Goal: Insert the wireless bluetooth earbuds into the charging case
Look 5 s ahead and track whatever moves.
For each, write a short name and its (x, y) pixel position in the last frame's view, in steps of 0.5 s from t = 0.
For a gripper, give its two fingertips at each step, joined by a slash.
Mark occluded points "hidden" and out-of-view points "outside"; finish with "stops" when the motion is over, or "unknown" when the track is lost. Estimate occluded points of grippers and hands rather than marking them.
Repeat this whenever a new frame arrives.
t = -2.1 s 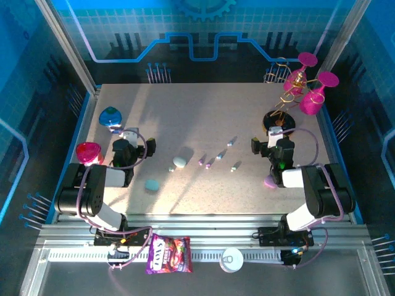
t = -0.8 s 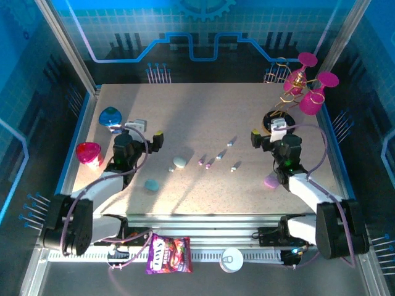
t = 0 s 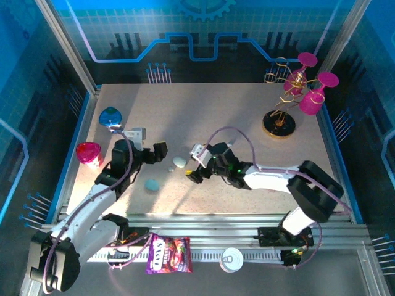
pale green charging case: (180, 162) (179, 162) (178, 162) (178, 161) (182, 157) (199, 152) (209, 152) (207, 158) (205, 162) stops
robot's left gripper: (144, 142)/(164, 143) (143, 146)/(163, 145) (143, 146)/(163, 146) (143, 146)/(162, 146) (146, 146)/(165, 147) (169, 141)/(183, 155) (195, 154)/(198, 176) (205, 158)/(203, 173) (206, 161)/(204, 172) stops
robot's right gripper: (188, 171)/(199, 152) (180, 174)/(188, 159) (177, 169)/(183, 158) (178, 168)/(182, 162) (182, 164)/(185, 158) (205, 152)/(209, 146) (213, 156)/(215, 149) (210, 164)/(210, 157) (209, 167)/(209, 160) (210, 167)/(210, 161) (209, 166)/(210, 151)

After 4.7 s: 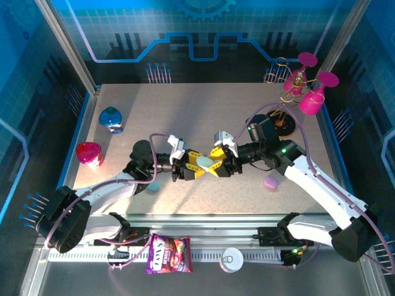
pale green charging case: (206, 163) (206, 161) (207, 159) (206, 153) (204, 149) (202, 150) (200, 151) (198, 152) (196, 152) stops
robot's left gripper: (206, 162)/(205, 170) (206, 160)/(205, 168) (206, 162)/(206, 170) (206, 154)/(207, 162) (204, 149)/(205, 157) (202, 149)/(203, 158) (199, 151)/(201, 159) (198, 152)/(200, 160) (195, 152)/(197, 161) stops
robot's right gripper: (209, 169)/(209, 159) (209, 163)/(212, 147) (209, 159)/(215, 136) (227, 135)/(241, 124) (237, 149)/(254, 149) (233, 171)/(245, 175) (226, 167)/(235, 169) (224, 161)/(232, 162) (226, 160)/(232, 159) (227, 163)/(232, 160) (228, 163)/(232, 161)

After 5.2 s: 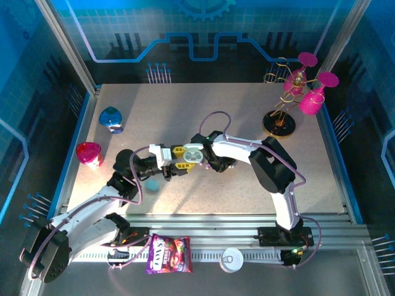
pale green earbud: hidden hidden hidden hidden (226, 166) (223, 165) (222, 162) (218, 157) (206, 157) stops
robot's left gripper: (193, 152)/(195, 162) (193, 152)/(195, 162) (193, 152)/(195, 162) (193, 152)/(195, 162) (194, 152)/(196, 162) (195, 153)/(197, 162) (195, 153)/(197, 162) (199, 153)/(201, 161) stops
robot's right gripper: (228, 165)/(231, 162) (228, 167)/(231, 164) (228, 167)/(231, 165) (230, 165)/(232, 164) (228, 164)/(229, 164) (223, 162)/(224, 163) (222, 160)/(223, 161) (224, 150)/(225, 150) (208, 155)/(209, 155) (207, 155)/(207, 155) (205, 157)/(207, 155)

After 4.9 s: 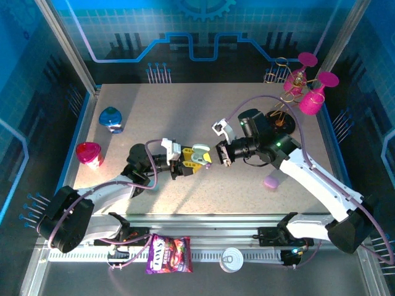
pale green charging case: (200, 154) (199, 152) (198, 151) (192, 150) (187, 148) (183, 148) (183, 149) (183, 149) (183, 150) stops
pale green earbud: (203, 158) (202, 157) (201, 156) (196, 154) (190, 152) (187, 151) (186, 152) (186, 152) (187, 152) stops
robot's left gripper: (201, 156)/(201, 164) (200, 154)/(201, 162) (200, 153)/(201, 161) (192, 144)/(194, 153) (185, 146)/(188, 155) (184, 148)/(186, 157) stops
robot's right gripper: (206, 156)/(207, 156) (204, 155)/(207, 153) (204, 155)/(210, 151) (222, 151)/(231, 148) (196, 158)/(207, 156) (168, 164)/(175, 161) (169, 168)/(173, 166) (170, 169)/(173, 167) (169, 171)/(174, 169) (173, 171)/(175, 170) (188, 171)/(190, 170)

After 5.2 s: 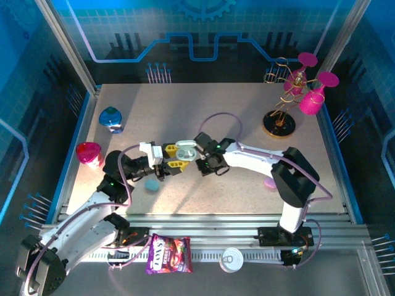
robot's right gripper: (204, 169)/(207, 169) (227, 174)/(230, 173) (228, 172)/(235, 170) (227, 172)/(232, 169) (228, 177)/(231, 174) (229, 177)/(231, 175) (230, 178)/(233, 176) (229, 178)/(231, 176) (234, 171)/(237, 171) (229, 171)/(231, 172) (228, 171)/(229, 172)

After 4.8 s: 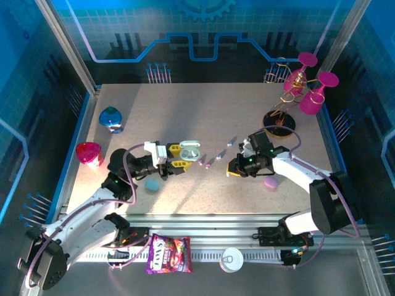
pale green charging case: (189, 151) (191, 150) (192, 149) (195, 147) (198, 144) (199, 144) (199, 144) (199, 144) (199, 144) (199, 145) (200, 148)
pale green earbud: (194, 154) (195, 153) (195, 152) (199, 149) (202, 146) hidden hidden hidden hidden hidden (204, 150)
pale green earbud: (228, 175) (226, 173) (223, 171) (220, 161) (212, 152) (200, 146) (195, 147) (194, 148) hidden hidden (196, 151)
robot's left gripper: (190, 150)/(192, 160) (192, 149)/(194, 158) (192, 149)/(194, 158) (194, 148)/(197, 156) (197, 145)/(200, 153) (198, 144)/(201, 152) (198, 144)/(201, 151) (198, 143)/(201, 151) (198, 144)/(201, 151) (198, 143)/(201, 151) (199, 147)/(202, 155)
robot's right gripper: (228, 171)/(230, 172) (228, 170)/(229, 171) (225, 167)/(226, 169) (225, 160)/(226, 162) (215, 148)/(216, 149) (202, 142)/(203, 143) (196, 143)/(198, 144) (195, 144)/(197, 145) (195, 145)/(198, 145) (194, 145)/(202, 144) (200, 134)/(215, 132)

